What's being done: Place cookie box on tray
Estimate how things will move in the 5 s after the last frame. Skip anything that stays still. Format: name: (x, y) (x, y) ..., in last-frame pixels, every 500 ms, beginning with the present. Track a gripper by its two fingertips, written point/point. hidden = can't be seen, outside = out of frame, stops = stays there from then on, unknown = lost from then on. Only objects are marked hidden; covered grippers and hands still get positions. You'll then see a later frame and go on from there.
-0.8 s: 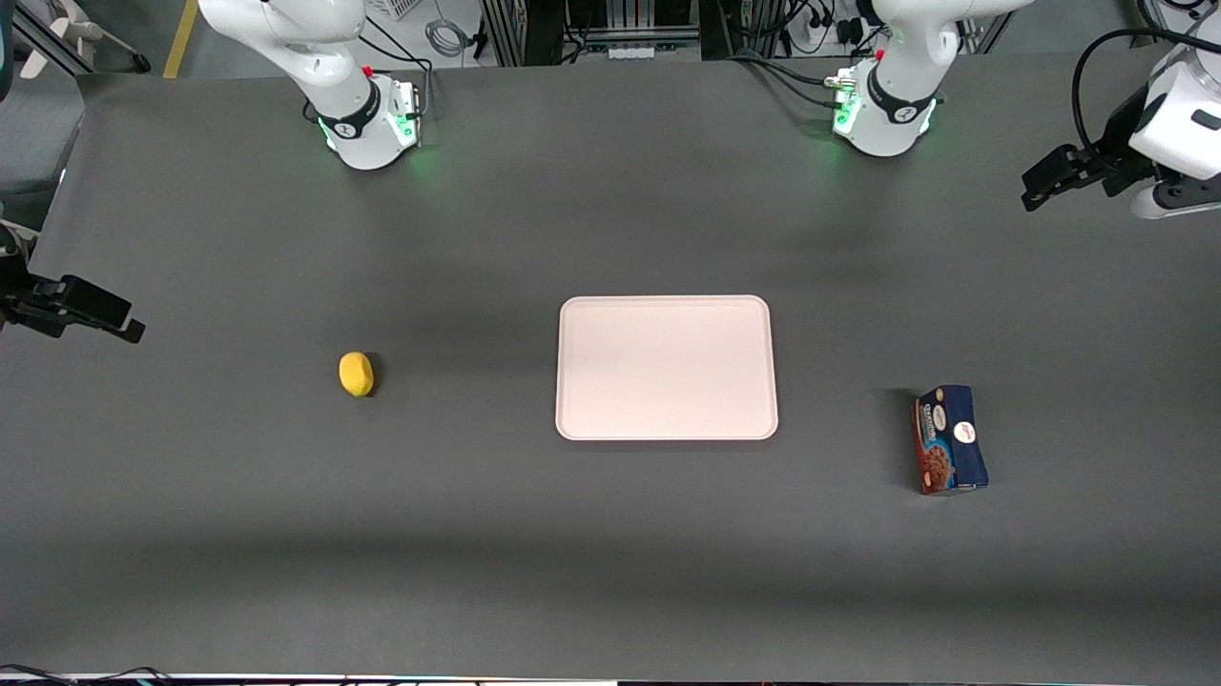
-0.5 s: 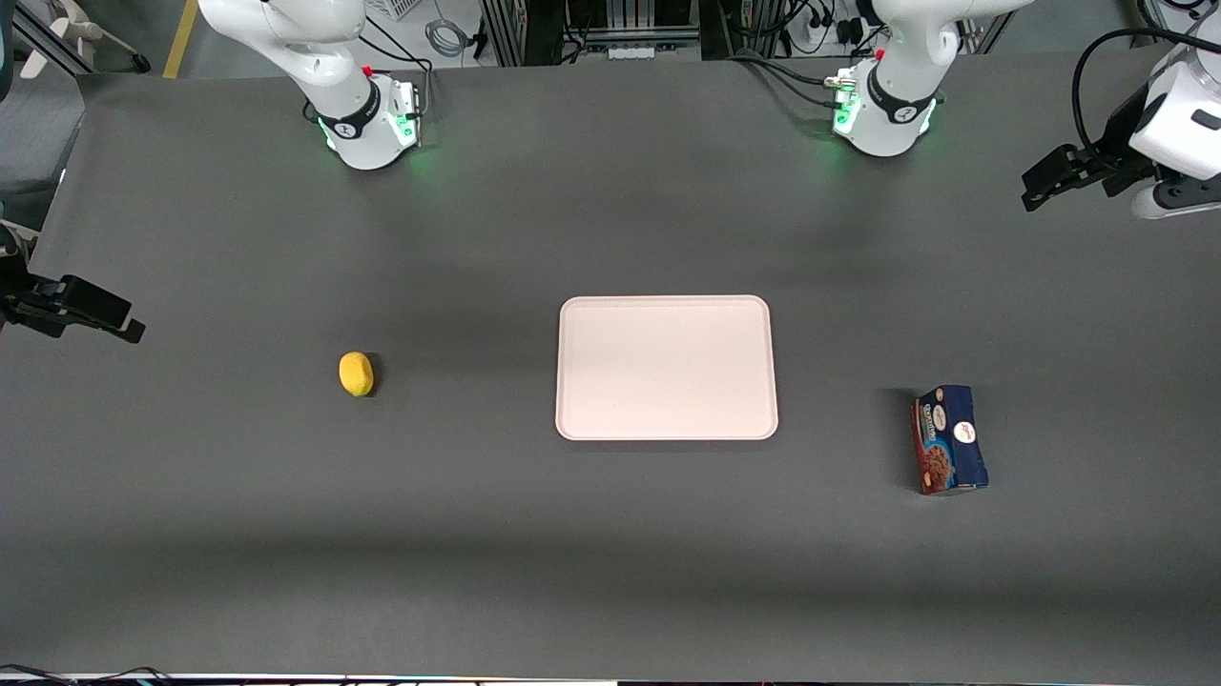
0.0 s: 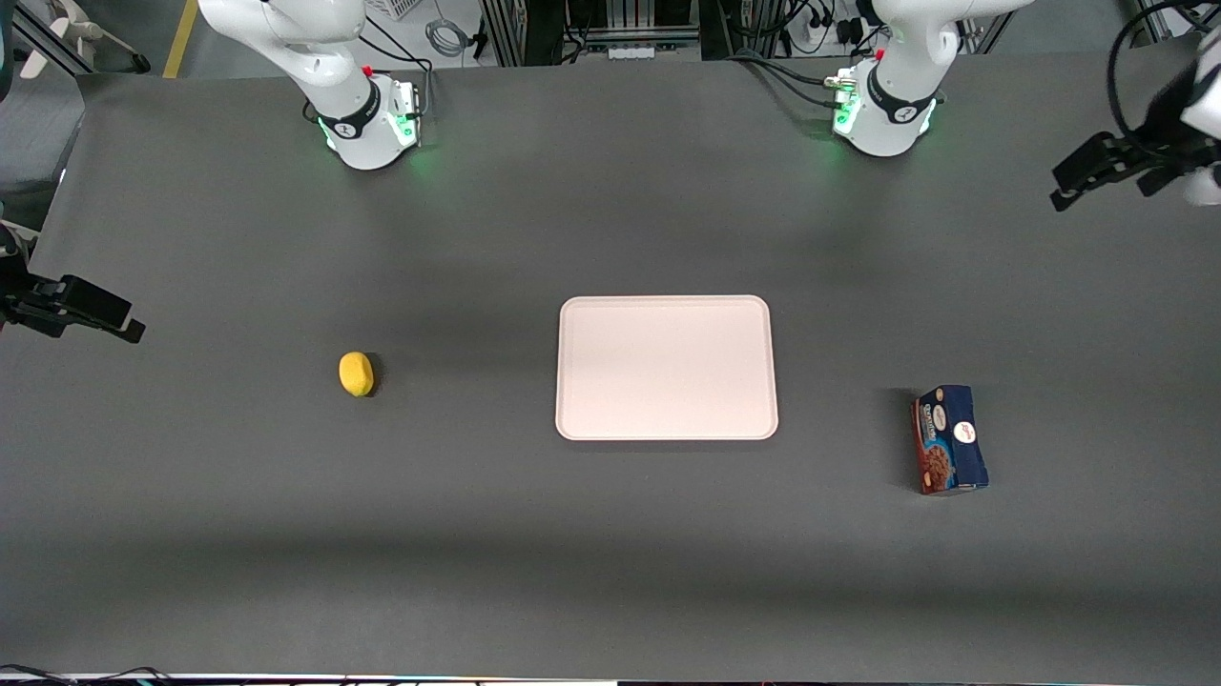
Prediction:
blue cookie box: (950, 438) (950, 438) (950, 438) (950, 438) (955, 438) (952, 414) (881, 358) (769, 345) (754, 357) stops
right gripper: (1055, 175)/(1055, 204) (1051, 288)/(1051, 313) (991, 372)/(1012, 383) (939, 442)/(976, 440) (941, 443)/(971, 441) (939, 422)/(970, 419) (866, 368)/(897, 364) (746, 348)/(776, 347) (735, 352)/(766, 352) (729, 359)/(770, 358) (812, 340)/(825, 350)

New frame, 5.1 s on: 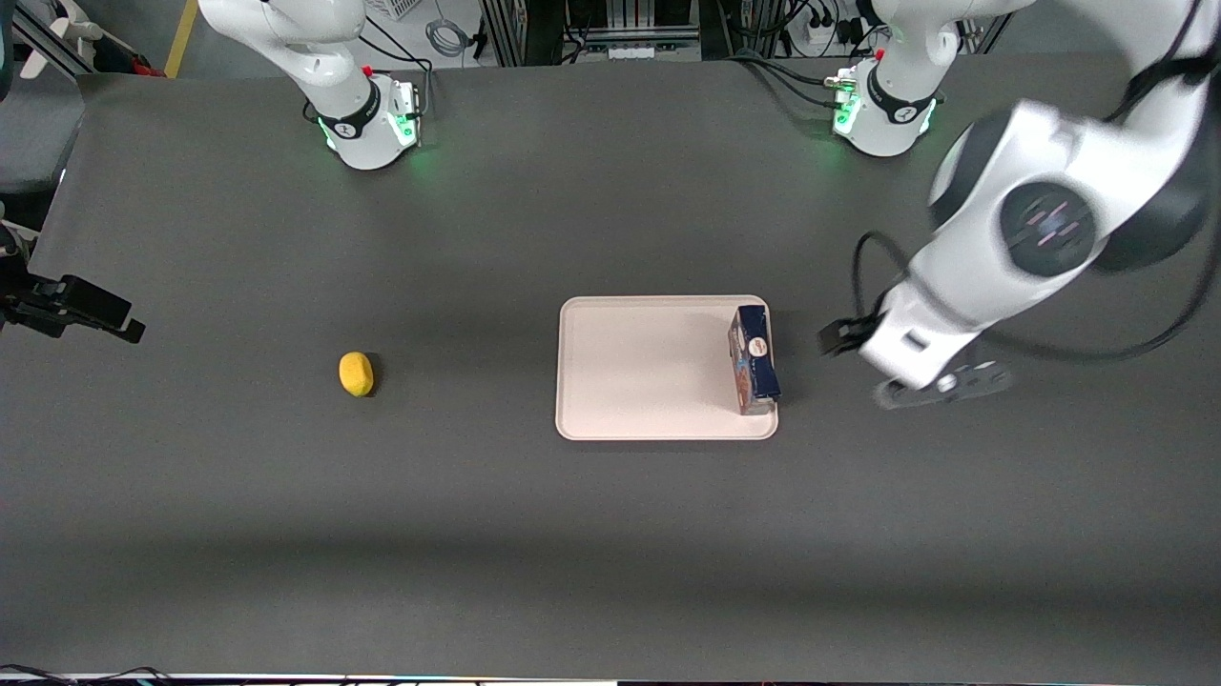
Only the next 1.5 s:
right gripper: (822, 337)/(832, 349) (958, 211)/(964, 233) (1038, 134)/(1041, 163) (1032, 135)/(1034, 164)

